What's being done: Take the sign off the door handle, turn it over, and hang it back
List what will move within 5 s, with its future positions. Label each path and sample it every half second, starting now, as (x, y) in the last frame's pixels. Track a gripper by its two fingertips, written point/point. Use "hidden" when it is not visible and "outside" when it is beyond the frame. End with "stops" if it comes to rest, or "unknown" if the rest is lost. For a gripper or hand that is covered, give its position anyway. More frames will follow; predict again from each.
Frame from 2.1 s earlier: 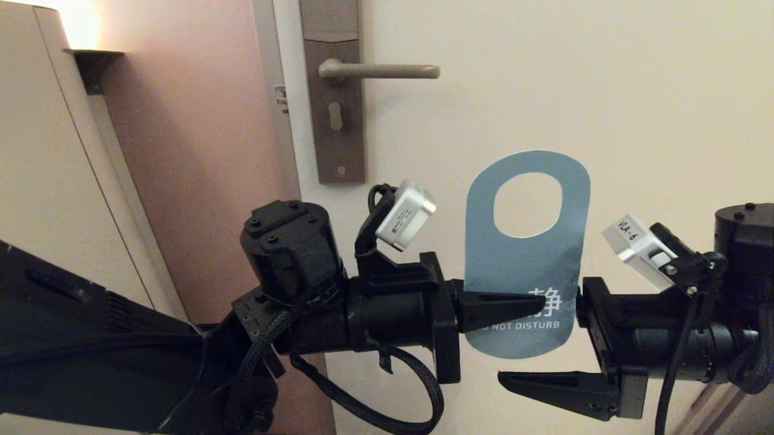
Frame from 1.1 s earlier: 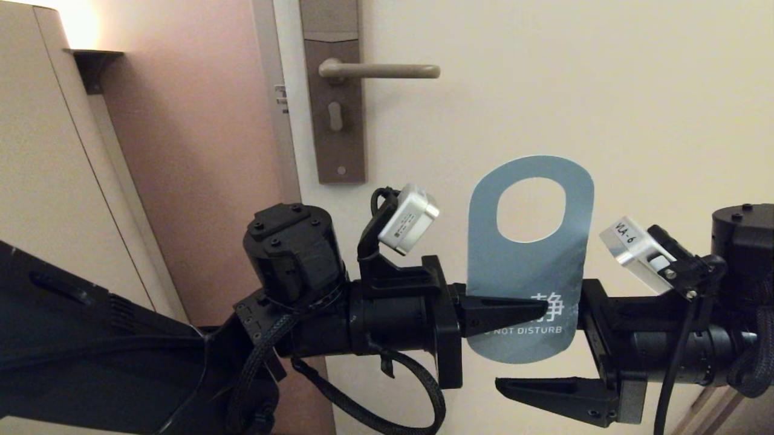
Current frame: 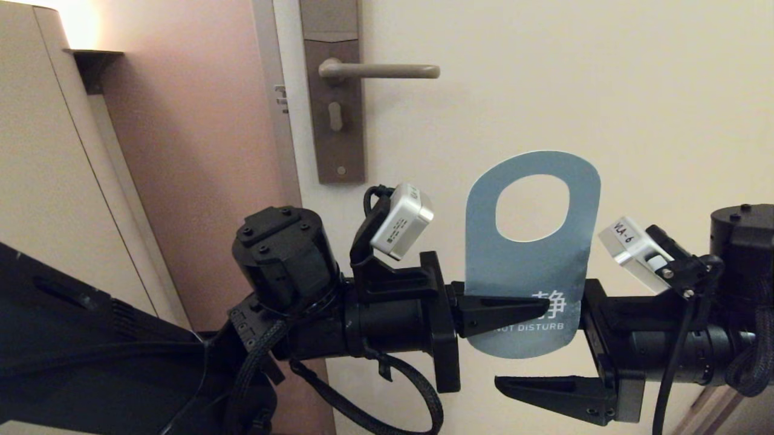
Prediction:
blue and white door hanger sign: (531, 254) (531, 264) (525, 259) (517, 258) (509, 258) (506, 257) (508, 256) (508, 257) (514, 255) (522, 253) (522, 254)
robot's left gripper: (537, 298)/(539, 300) (536, 307)/(538, 309) (535, 307)/(537, 310) (536, 314)/(538, 316) (524, 312)/(548, 352) (519, 296)/(562, 371) (500, 300)/(543, 386) (467, 308)/(504, 391) (457, 311)/(493, 399) (432, 309)/(464, 398) (413, 318)/(425, 354)
robot's right gripper: (494, 375)/(497, 293) (495, 367)/(497, 300) (490, 325)/(490, 323) (488, 325)/(488, 323) (488, 324)/(488, 323) (490, 330)/(490, 328) (491, 329)/(491, 327) (491, 329)/(491, 327) (497, 325)/(497, 323) stops

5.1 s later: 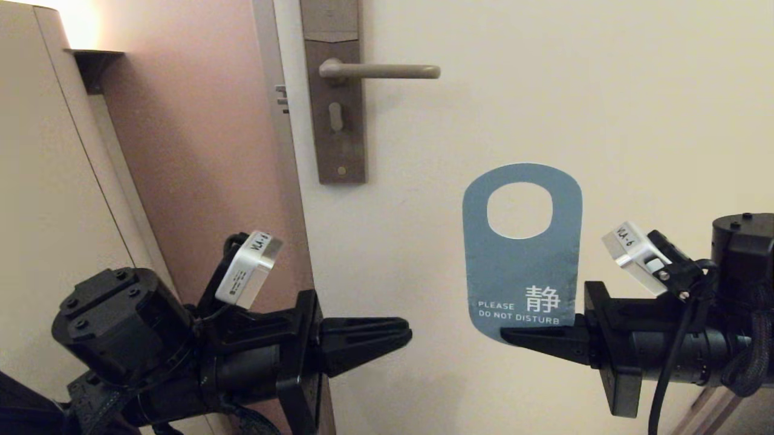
blue and white door hanger sign: (522, 255) (521, 257) (522, 253) (529, 247) (533, 243) (535, 241) (538, 238) (538, 230) (538, 227) (535, 225) (531, 220)
robot's left gripper: (406, 327)/(406, 329) (315, 310)/(316, 311) (197, 315)/(198, 315) (142, 356)/(143, 356) outside outside outside stops
robot's right gripper: (503, 325)/(503, 323) (503, 326)/(503, 324) (504, 321)/(504, 319) (510, 314)/(510, 312) (516, 307)/(516, 306) (516, 305)/(517, 304) (516, 304)/(516, 302) (515, 296)/(515, 295) (515, 294)/(515, 293) (512, 292)/(513, 290) (509, 287)/(509, 285)

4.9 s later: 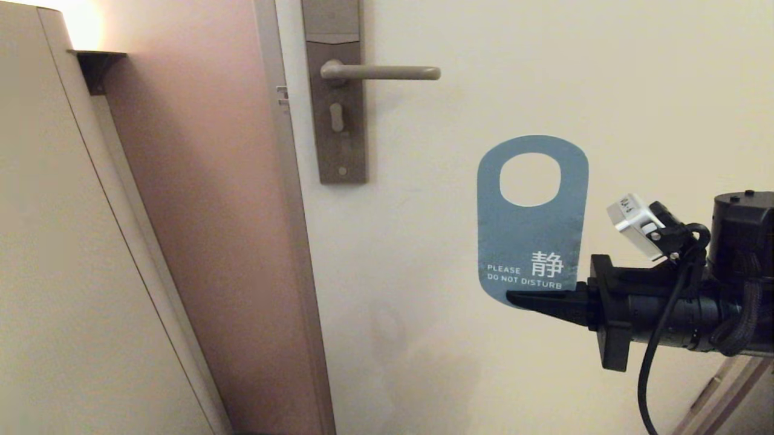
blue and white door hanger sign: (531, 222) (531, 200) (533, 162) (524, 139) (514, 111) (521, 103) (514, 87) (497, 89) (478, 94) (462, 99) (449, 101)
robot's right gripper: (510, 288)/(510, 287) (507, 268)/(507, 267) (505, 228)/(506, 227) (499, 205)/(500, 204) (499, 178)/(500, 177) (509, 162)/(511, 162) (497, 149)/(499, 149) (481, 151)/(483, 151) (465, 159)/(467, 159) (449, 163)/(450, 163) (437, 162)/(439, 162)

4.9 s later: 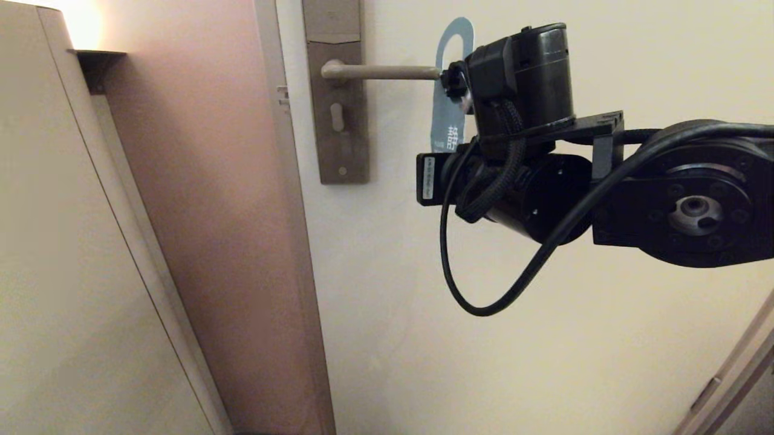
blue and white door hanger sign: (451, 99) (433, 109) (413, 110) (393, 111) (376, 117) (369, 118) (375, 118) (371, 118) stops
robot's right gripper: (439, 161)/(441, 161) (425, 166)/(427, 166) (411, 172)/(413, 172) (397, 170)/(399, 170) (379, 178)/(381, 178) (369, 182)/(371, 182) (373, 189)/(375, 189) (358, 204)/(359, 204) (343, 210)/(369, 205) (332, 208)/(392, 195) (356, 197)/(434, 178)

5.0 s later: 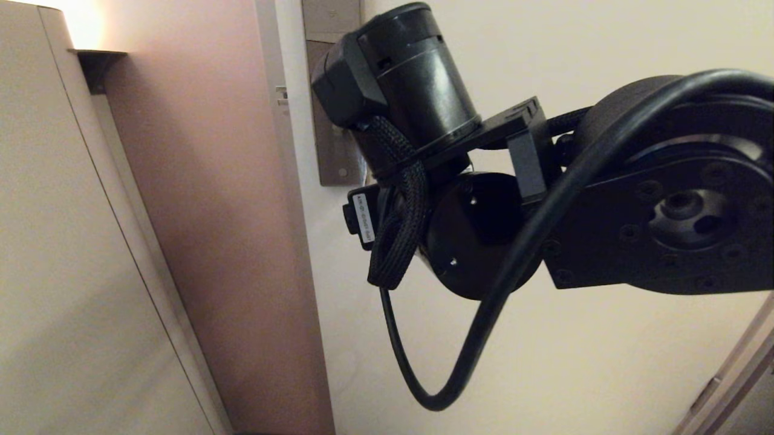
robot's right gripper: (356, 197)/(434, 178) (360, 188)/(444, 171) (360, 189)/(441, 172) (397, 183)/(401, 182) (395, 175)/(397, 174) (394, 143)/(396, 143) (388, 124)/(389, 124) (372, 113)/(374, 113) (361, 113)/(362, 113) (355, 117)/(357, 117) (343, 116)/(344, 116)

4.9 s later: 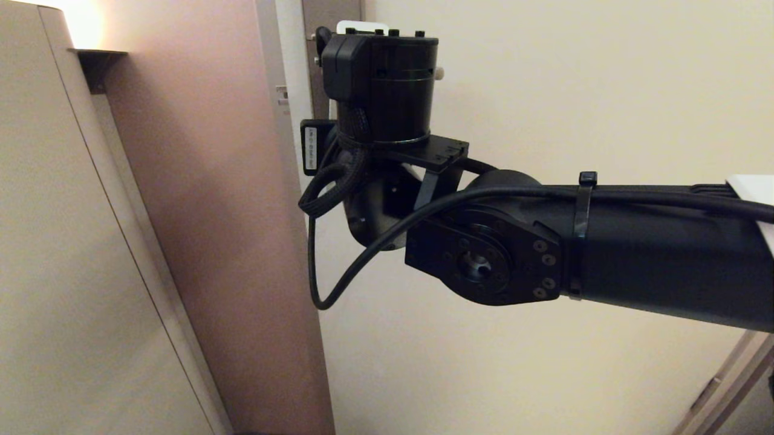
robot's right gripper: (345, 115)/(347, 115) (336, 116)/(337, 116) (329, 120)/(331, 120) (325, 126)/(327, 126) (326, 128)/(328, 128) (339, 138)/(340, 138) (360, 155)/(362, 154) (389, 166)/(391, 165) (431, 168)/(432, 168) (515, 160)/(516, 160) (633, 170)/(635, 169)

